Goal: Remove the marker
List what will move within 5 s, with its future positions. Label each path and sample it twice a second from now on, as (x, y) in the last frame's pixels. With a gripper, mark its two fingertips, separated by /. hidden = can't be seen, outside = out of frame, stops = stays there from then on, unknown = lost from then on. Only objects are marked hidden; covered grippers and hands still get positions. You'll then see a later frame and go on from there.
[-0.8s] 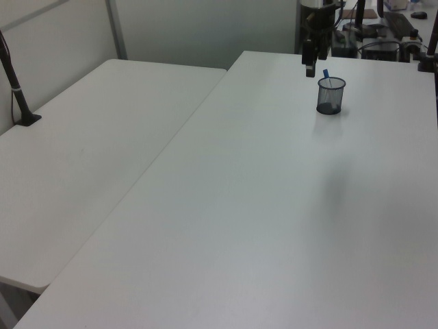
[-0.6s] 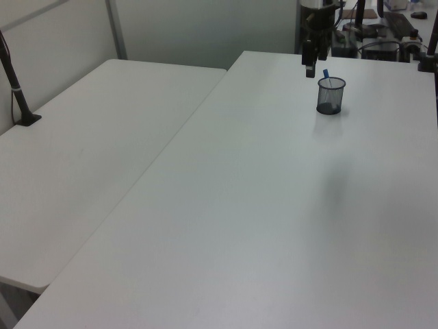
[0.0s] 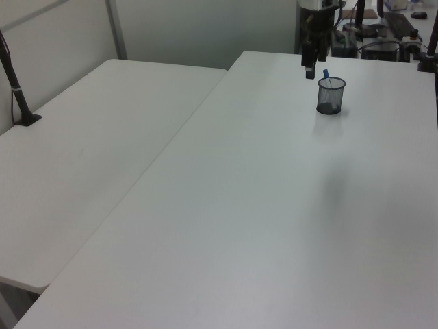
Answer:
white marker with blue cap: (331, 89) (331, 89) (331, 89) (331, 89) (331, 89) (331, 89) (330, 89) (330, 89) (330, 88) (330, 82) (334, 67)
gripper: (321, 62)/(310, 78) (318, 60)/(307, 75) (324, 48)/(314, 62) (336, 47)/(326, 60) (338, 57)/(329, 68) (334, 68)/(326, 79) (328, 74)/(324, 79) (326, 75)/(323, 79) (324, 76)/(322, 78) (324, 73)/(322, 76) (329, 51)/(327, 53)

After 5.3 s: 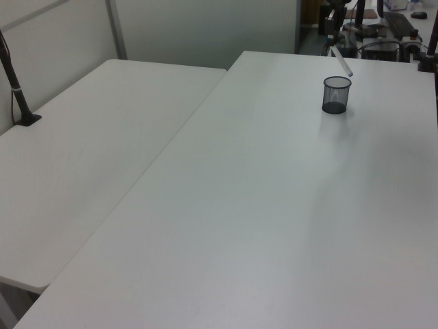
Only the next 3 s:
white marker with blue cap: (340, 58) (332, 88) (326, 119) (324, 130) stops
gripper: (332, 44)/(330, 46) (324, 76)/(323, 78) (316, 110)/(315, 113) (311, 115)/(308, 122) (303, 84)/(294, 98) (319, 53)/(308, 67) unknown

